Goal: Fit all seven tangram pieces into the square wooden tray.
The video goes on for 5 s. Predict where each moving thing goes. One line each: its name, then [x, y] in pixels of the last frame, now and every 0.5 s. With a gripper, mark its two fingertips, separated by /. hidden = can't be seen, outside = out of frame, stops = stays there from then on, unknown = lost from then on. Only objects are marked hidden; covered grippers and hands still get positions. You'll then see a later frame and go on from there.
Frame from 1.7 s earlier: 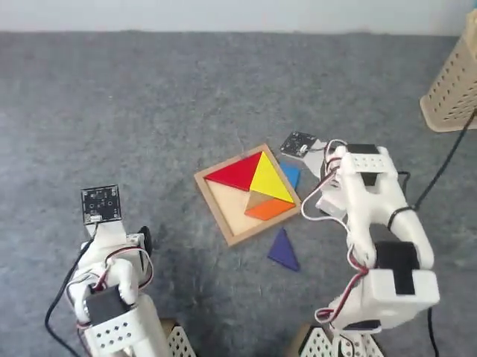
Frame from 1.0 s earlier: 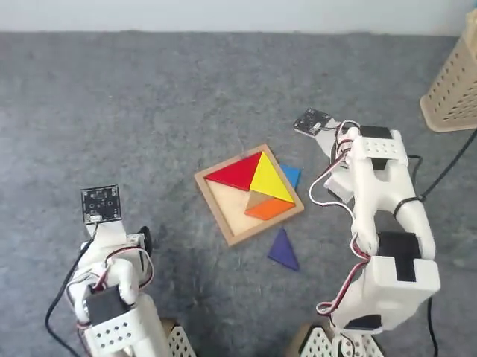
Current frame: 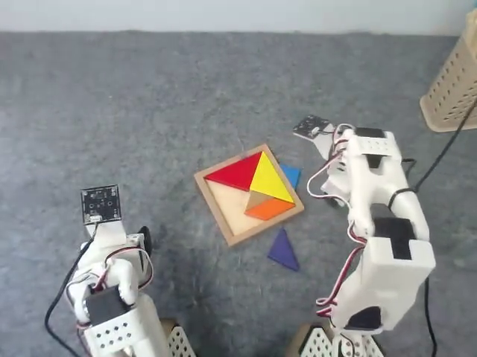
right gripper: [336, 196]/[350, 177] [264, 196]/[278, 177] [229, 198]/[244, 179] [224, 200]/[239, 181] [224, 202]/[241, 181] [221, 193]/[240, 174] [216, 193]/[236, 178] [227, 190]/[244, 178] [227, 190]/[244, 179] [223, 202]/[238, 190] [237, 194]/[253, 184]

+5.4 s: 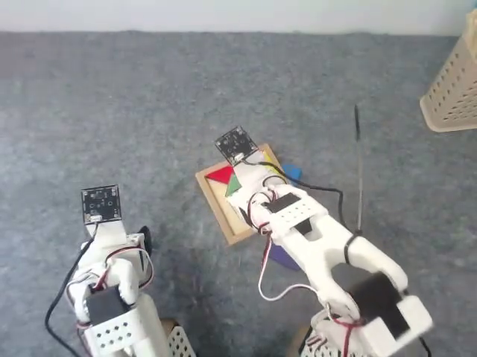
green square piece: [241, 188] [236, 199] stops
right gripper: [238, 190]/[253, 180] [233, 176]/[251, 166] [287, 175]/[305, 167] [270, 213]/[287, 202] [258, 245]/[274, 231] [266, 248]/[282, 235] [287, 237]/[303, 229] [285, 239]/[303, 231] [280, 243]/[298, 233] stops

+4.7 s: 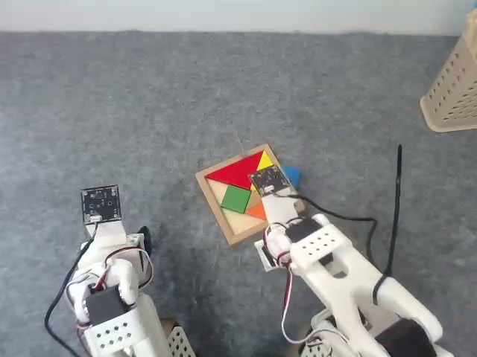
right gripper: [279, 244]/[297, 235] [280, 244]/[298, 236] [281, 240]/[299, 235] [281, 236]/[300, 234] [282, 235]/[300, 234] [296, 230]/[314, 231] [301, 226]/[319, 229] [300, 225]/[318, 227] [298, 227]/[315, 226] [296, 230]/[313, 226] [294, 233]/[310, 226]

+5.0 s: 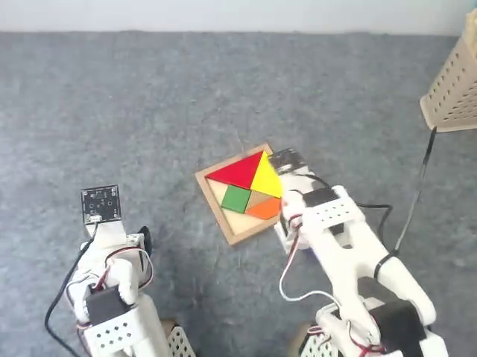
purple triangle piece: [317, 246] hidden hidden [313, 246] [312, 246] [311, 247] [309, 249] [306, 253] [306, 253] hidden hidden
right gripper: [294, 232]/[310, 225] [292, 239]/[308, 233] [292, 240]/[307, 236] [291, 238]/[306, 236] [293, 232]/[308, 232] [292, 234]/[307, 232] [293, 235]/[307, 231] [293, 236]/[308, 228] [291, 243]/[307, 231] [292, 262]/[307, 247] [289, 256]/[305, 240]

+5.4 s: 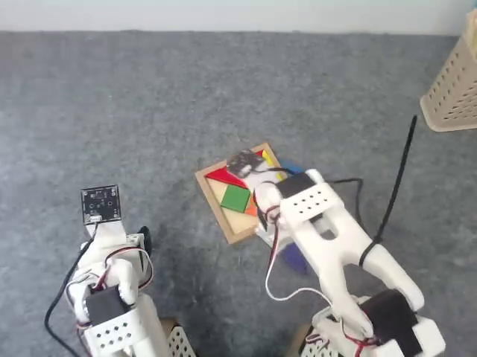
right gripper: [274, 231]/[293, 213] [276, 236]/[299, 222] [279, 241]/[304, 232] [279, 246]/[309, 239] [279, 247]/[310, 240] [279, 250]/[310, 241] [283, 259]/[310, 245] [282, 253]/[303, 242] [260, 233]/[280, 219] [236, 221]/[253, 202] [236, 228]/[244, 205]

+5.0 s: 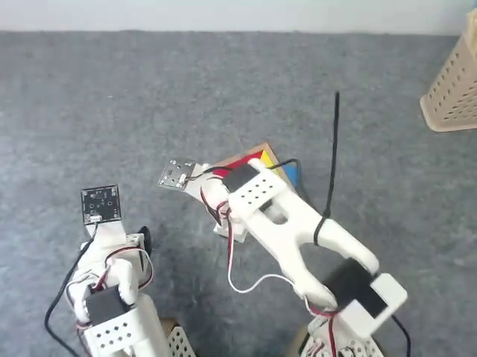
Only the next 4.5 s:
right gripper: [236, 228]/[244, 205] [233, 227]/[241, 202] [266, 192]/[283, 173] [286, 174]/[308, 159] [287, 178]/[308, 165] [293, 178]/[310, 167] [294, 179]/[308, 169] [295, 178]/[308, 169] [293, 172]/[306, 162] [252, 171]/[265, 162]

